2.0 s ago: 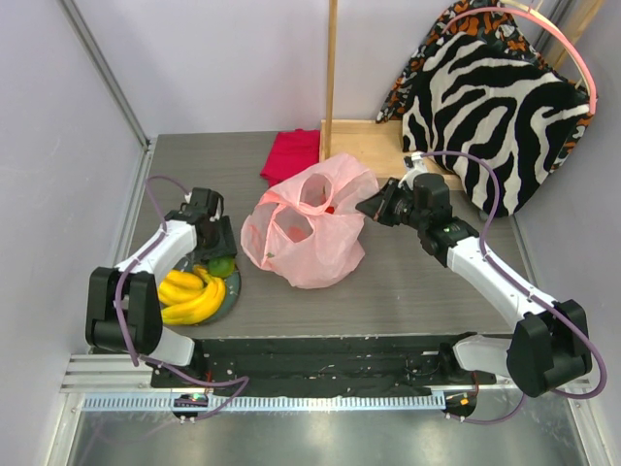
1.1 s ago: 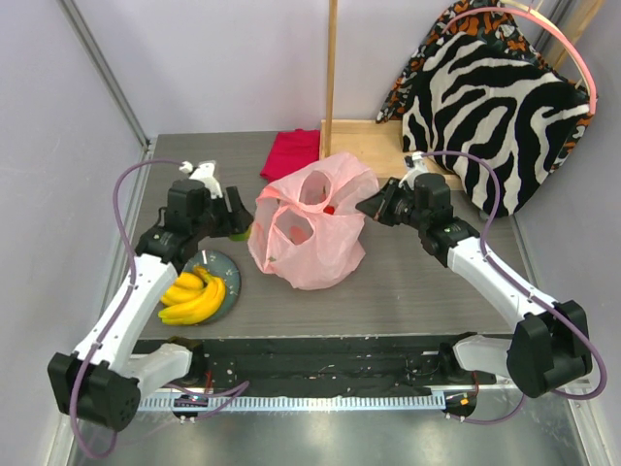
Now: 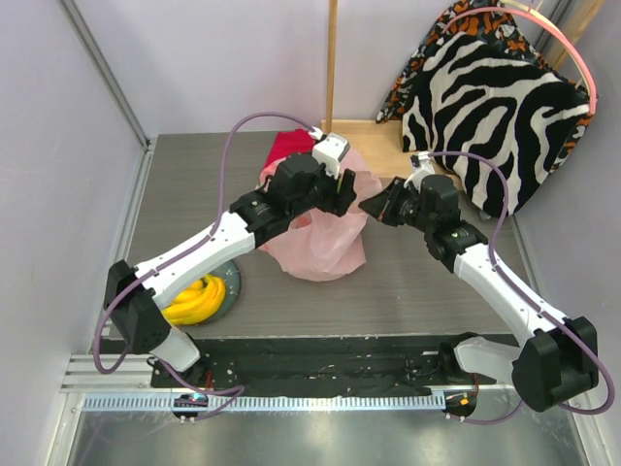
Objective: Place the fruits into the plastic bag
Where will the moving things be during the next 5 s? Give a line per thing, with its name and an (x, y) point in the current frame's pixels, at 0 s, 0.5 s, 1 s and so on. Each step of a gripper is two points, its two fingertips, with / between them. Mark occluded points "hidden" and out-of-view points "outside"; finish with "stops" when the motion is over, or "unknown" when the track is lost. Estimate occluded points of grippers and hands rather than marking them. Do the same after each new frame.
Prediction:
pink plastic bag: (319, 217) (325, 208) (327, 207) (332, 208) (331, 212) (328, 215) (325, 217) stops
green-yellow mango: (340, 191) hidden hidden hidden (343, 210) (339, 216) stops
robot's left gripper: (332, 182)/(354, 194) (323, 175)/(346, 184) (335, 192)/(356, 200) (322, 212)/(347, 220) (320, 215)/(351, 225) (308, 213)/(337, 227) (291, 197)/(323, 210) (215, 218)/(248, 208) (172, 270)/(200, 247) (185, 269)/(211, 251) (193, 268)/(215, 254)

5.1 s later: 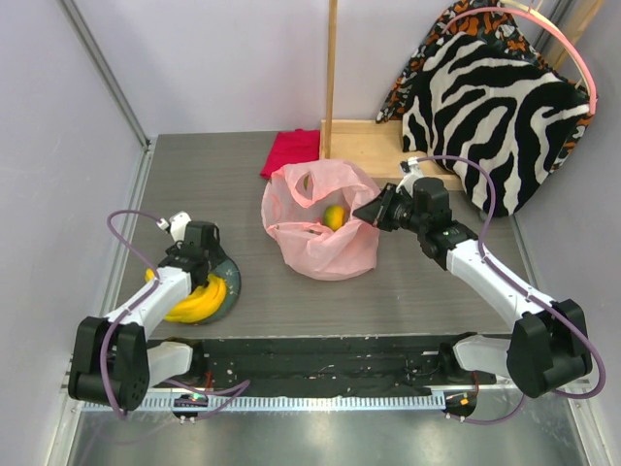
banana bunch: (197, 299) (201, 296) (199, 288) (197, 278) (206, 252) (256, 220) (302, 208) (310, 211) (327, 218) (317, 226) (304, 229)
banana pair: (175, 289) (177, 285) (180, 282) (184, 279) stops
robot's left gripper: (194, 267)/(215, 254) (203, 264)/(211, 259) (204, 252)/(208, 250) (205, 243)/(208, 241) (195, 221)/(198, 219) (297, 192)/(299, 192) (326, 174)/(328, 174) (326, 182)/(329, 182) (355, 196)/(357, 195) (348, 204)/(362, 204) (318, 196)/(342, 206)

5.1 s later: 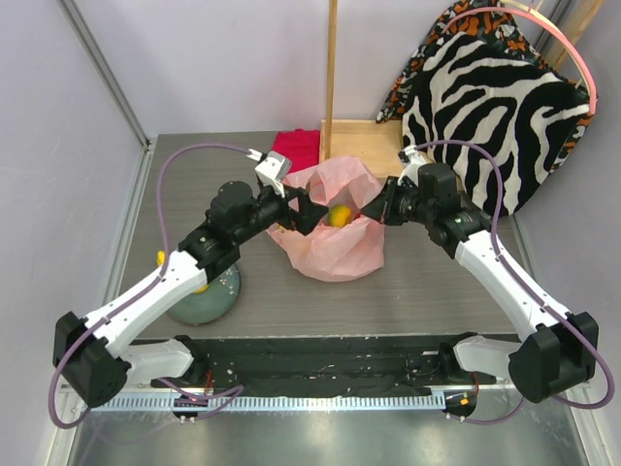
pink plastic bag: (329, 220) (328, 225) (328, 227) (329, 228) (328, 228) (322, 233) (315, 229) (312, 228) (309, 227) (313, 205) (311, 199)
green-yellow mango: (340, 217) (340, 218) (341, 219) (343, 220) (343, 220) (310, 224) hidden hidden hidden (303, 236) (297, 235)
banana bunch: (301, 229) (301, 230) (301, 230) (301, 229) (300, 229) (310, 255) (315, 264) (315, 265) (316, 262) (314, 247) (310, 242)
red apple: (355, 219) (355, 223) (355, 225) (355, 228) (355, 230) (314, 221) (307, 220) (305, 219) (303, 219) (303, 216) (295, 218)
orange fruit: hidden hidden (348, 236) hidden hidden (309, 217) hidden hidden hidden (322, 225) (319, 227)
robot's left gripper: (300, 192)/(327, 207) (290, 192)/(320, 210) (299, 189)/(328, 206) (322, 189)/(324, 189) (316, 189)/(316, 189) (319, 196)/(320, 196) (306, 190)/(306, 190) (305, 191)/(305, 191) (305, 192)/(305, 192) (285, 172)/(285, 172) (271, 153)/(271, 153)
robot's right gripper: (364, 211)/(364, 211) (365, 225)/(365, 225) (364, 228)/(364, 228) (364, 234)/(364, 234) (364, 229)/(365, 229) (342, 191)/(348, 192) (352, 191)/(375, 190) (328, 264)/(352, 261) (330, 259)/(340, 259) (348, 210)/(348, 210) (360, 208)/(360, 208)

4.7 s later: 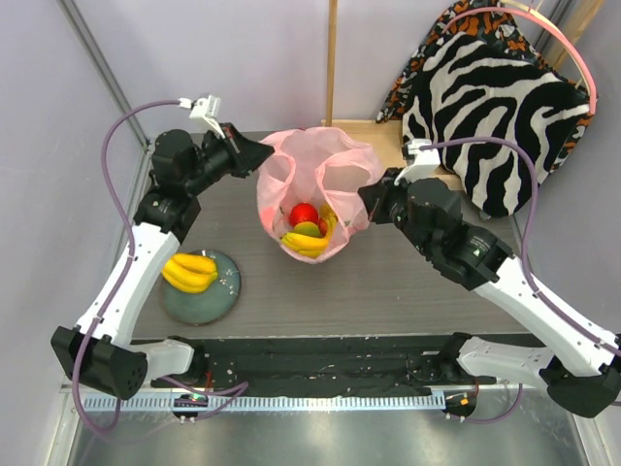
pink plastic bag: (316, 190) (307, 206) (307, 205) (308, 205) (309, 206) stops
green-yellow mango: (307, 232) (290, 238) stops
banana pair: (187, 276) (187, 276) (187, 276) (187, 276) (187, 276) (187, 276) (185, 277) (171, 272) (170, 201) (282, 167) (314, 187)
red apple: (304, 216) (289, 220) stops
robot's left gripper: (273, 148)/(273, 148) (271, 169)/(271, 169) (223, 176)/(252, 171) (160, 240)/(190, 219) (156, 280)/(176, 252) (165, 282)/(176, 262) (167, 279)/(174, 268) (152, 278)/(159, 267) (144, 211)/(154, 202) (266, 146)/(275, 151) (324, 169)/(333, 178)
robot's right gripper: (362, 190)/(362, 190) (360, 213)/(360, 213) (356, 206)/(356, 206) (356, 208)/(356, 208) (359, 208)/(359, 208) (359, 209)/(360, 209) stops

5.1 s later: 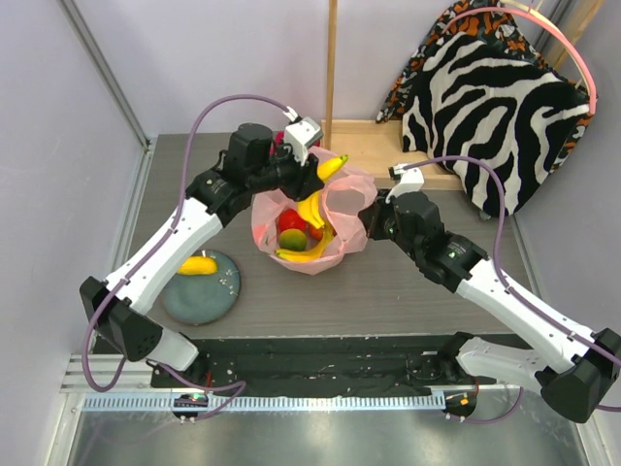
pink plastic bag: (311, 210) (311, 217) (314, 217) (316, 217) (318, 217) (313, 223) stops
banana bunch: (307, 249) (306, 249) (305, 254) (305, 258) (306, 262) stops
banana pair: (316, 191) (295, 207) (311, 235) (316, 244) (321, 252) stops
robot's left gripper: (316, 175)/(324, 184) (294, 189)/(304, 197) (314, 223)/(323, 229) (314, 231)/(326, 238) (309, 221)/(334, 236) (323, 208)/(343, 229) (335, 176)/(354, 195) (197, 160)/(230, 144) (156, 248)/(179, 220) (171, 275)/(189, 247) (179, 278)/(194, 251)

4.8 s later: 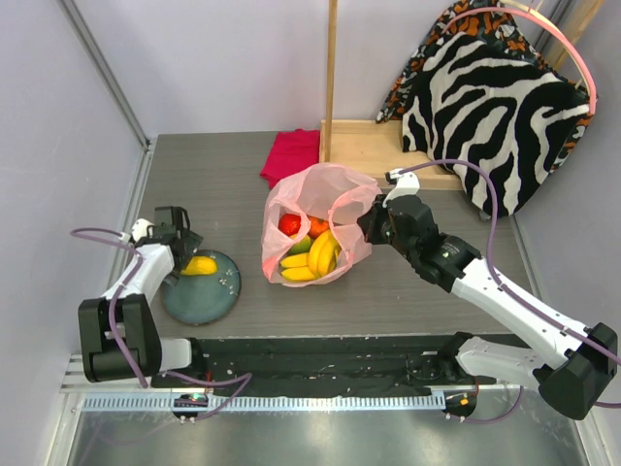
oblong yellow fruit: (193, 265) (196, 265) (198, 262) (204, 231) (227, 204) (264, 192) (320, 199) (301, 218) (302, 240) (305, 248) (299, 256)
robot's left gripper: (176, 276)/(192, 248) (182, 273)/(192, 255) (184, 266)/(191, 251) (190, 237)/(198, 223) (217, 192)/(226, 186) (252, 166)/(262, 170) (334, 179)/(347, 186) (300, 200)/(315, 208) (303, 220)/(318, 228) (305, 227)/(326, 238) (309, 215)/(340, 232)

